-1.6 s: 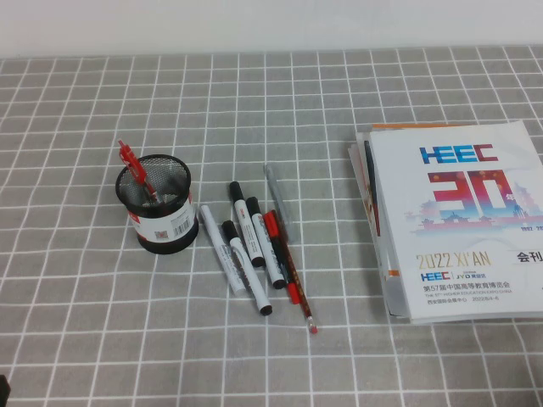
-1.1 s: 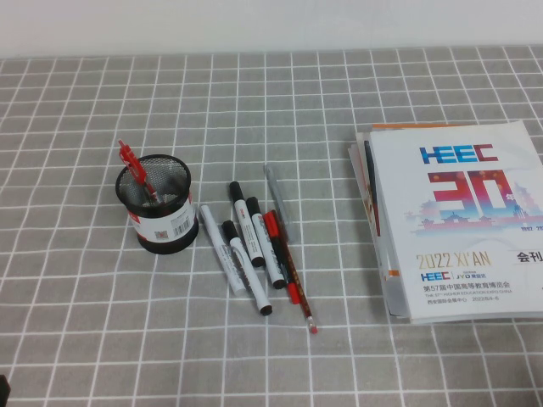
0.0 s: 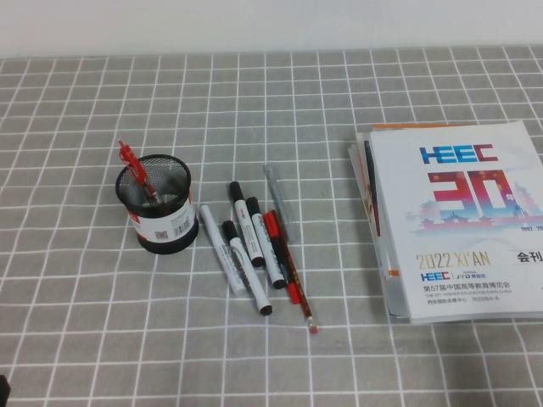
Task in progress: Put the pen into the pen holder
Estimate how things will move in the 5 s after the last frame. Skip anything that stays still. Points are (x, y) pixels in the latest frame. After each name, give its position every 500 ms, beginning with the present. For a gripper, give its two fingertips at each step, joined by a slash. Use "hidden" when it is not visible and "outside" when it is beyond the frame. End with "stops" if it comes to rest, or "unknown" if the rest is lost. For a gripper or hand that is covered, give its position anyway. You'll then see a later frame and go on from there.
silver-grey pen: (279, 203) (279, 203) (279, 203) (279, 203) (279, 203) (279, 203) (279, 203) (279, 203) (275, 189) (266, 154) (251, 118)
robot's right gripper: outside outside outside outside (413, 140)/(413, 140) (322, 194)/(323, 193) (279, 205)/(296, 195) (278, 214)/(295, 206) (293, 216)/(299, 213) (277, 180)/(279, 179) (255, 135)/(258, 134)

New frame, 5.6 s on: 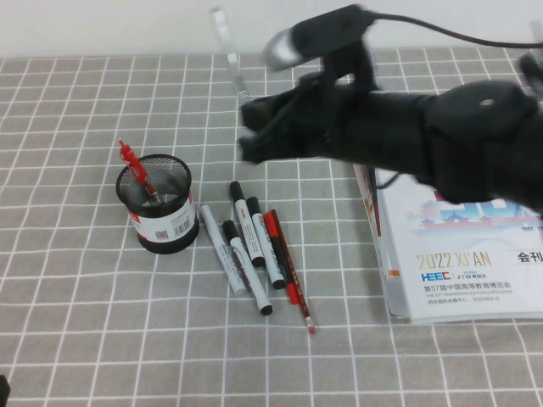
silver-grey pen: (238, 75) (119, 75) (155, 75) (150, 76) (181, 56) (187, 70) (156, 116) (144, 175) (142, 184) stops
robot's right gripper: (248, 113)/(251, 112) (152, 107)/(153, 104) (177, 107)/(179, 104) (169, 111)/(171, 108) (205, 86)/(208, 86) (140, 113)/(142, 112) (163, 145)/(165, 143) (146, 154)/(164, 144) (210, 108)/(211, 108) (344, 76)/(344, 76) (378, 158)/(378, 158)

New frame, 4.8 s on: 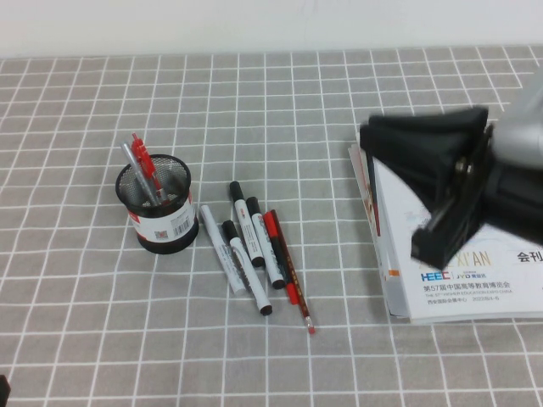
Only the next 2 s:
robot's right gripper: (365, 129)/(365, 129) (459, 175)/(459, 175) outside outside outside

